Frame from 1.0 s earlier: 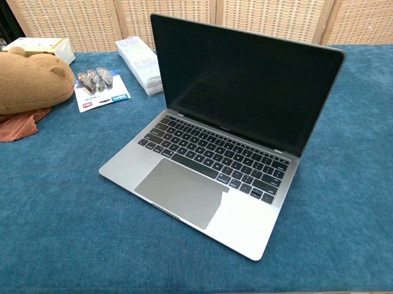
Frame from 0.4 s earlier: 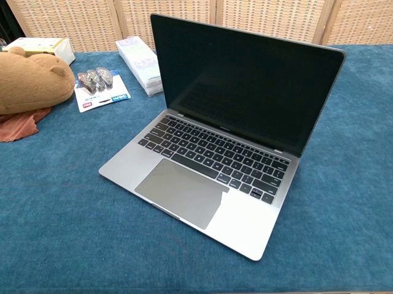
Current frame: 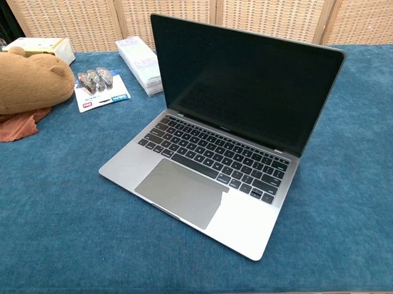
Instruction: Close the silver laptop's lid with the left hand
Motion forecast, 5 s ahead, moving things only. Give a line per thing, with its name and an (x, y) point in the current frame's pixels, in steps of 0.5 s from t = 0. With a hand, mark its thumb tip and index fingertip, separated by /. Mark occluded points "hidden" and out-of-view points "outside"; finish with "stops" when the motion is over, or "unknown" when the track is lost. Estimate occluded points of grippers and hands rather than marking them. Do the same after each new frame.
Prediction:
silver laptop: (223, 132) (223, 132) (223, 132) (223, 132) (223, 132) (223, 132) (223, 132) (223, 133) (222, 135) (215, 150) (210, 161)
left five-fingered robot hand: outside outside outside (63, 50)/(111, 0) (120, 40)/(169, 0) (165, 50)/(215, 0) (196, 54)/(247, 0) (194, 81)/(248, 27) (191, 89)/(245, 37) (177, 105)/(230, 66) (163, 127)/(220, 95)

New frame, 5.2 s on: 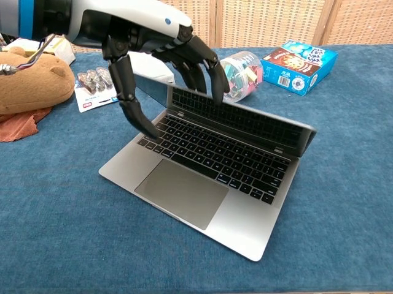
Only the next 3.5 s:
silver laptop: (209, 164) (204, 177) (203, 178) stops
left five-fingered robot hand: (158, 137)/(218, 104) (140, 182)/(208, 146) (123, 226)/(191, 188) (106, 258)/(170, 221) (99, 266)/(162, 228) (107, 182)/(169, 143) (24, 65)/(77, 0) outside

